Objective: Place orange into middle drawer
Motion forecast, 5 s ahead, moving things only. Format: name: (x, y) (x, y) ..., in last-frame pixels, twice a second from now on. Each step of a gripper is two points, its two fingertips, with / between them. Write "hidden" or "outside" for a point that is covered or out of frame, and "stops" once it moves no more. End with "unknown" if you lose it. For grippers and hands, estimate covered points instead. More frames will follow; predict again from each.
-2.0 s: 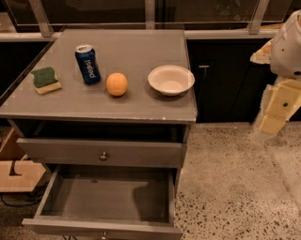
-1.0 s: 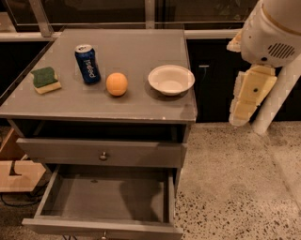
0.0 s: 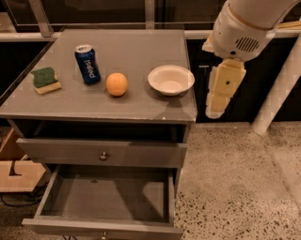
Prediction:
robot gripper: (213, 116)/(203, 49) (192, 115)/(187, 49) (164, 108)/(167, 48) (147, 104)/(151, 47) (126, 100)/(132, 47) (115, 98)/(121, 48) (102, 104)/(108, 60) (105, 103)/(111, 60) (108, 104)/(115, 63) (108, 105)/(115, 64) (105, 108)/(112, 67)

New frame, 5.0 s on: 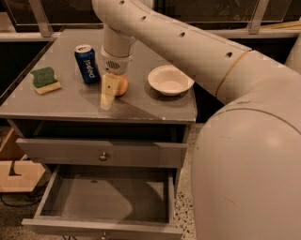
orange: (117, 84) (117, 84) (116, 86) (116, 87) (117, 87) (121, 77) (122, 71) (122, 79) (119, 97) (116, 107) (113, 127)
robot gripper: (105, 108)/(112, 67) (106, 106)/(112, 70) (108, 102)/(113, 77) (109, 99)/(113, 82) (110, 98)/(114, 82) (113, 89)/(118, 72) (113, 84)/(119, 65) (113, 92)/(119, 72) (108, 112)/(115, 91) (102, 122)/(112, 100) (99, 142)/(109, 120)

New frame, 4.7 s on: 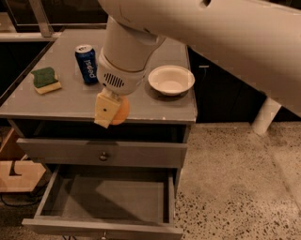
orange: (115, 110) (112, 135) (109, 147) (107, 152) (105, 157) (105, 160) (102, 171) (99, 183) (100, 188) (102, 192) (104, 193)
robot gripper: (101, 126)/(111, 103) (97, 150)/(108, 129) (95, 160)/(106, 141) (93, 165)/(105, 147) (91, 169)/(103, 152) (91, 172)/(103, 155) (88, 181)/(101, 166) (85, 193)/(99, 178) (86, 197)/(100, 183) (88, 200)/(103, 187) (91, 200)/(106, 188)

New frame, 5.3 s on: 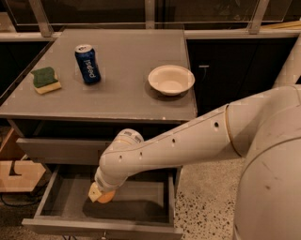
orange: (105, 194) (102, 196) (99, 197) (98, 198) (98, 197) (99, 197) (101, 199) (103, 200) (104, 201) (106, 203) (110, 202)
robot gripper: (91, 200)/(106, 188) (89, 202)/(104, 191) (86, 202)/(102, 192) (85, 202)/(101, 192) (85, 202)/(101, 192) (86, 201)/(102, 192) (89, 203)/(105, 195) (91, 204)/(108, 195) (93, 205)/(109, 197) (96, 207)/(112, 199) (99, 204)/(116, 198)

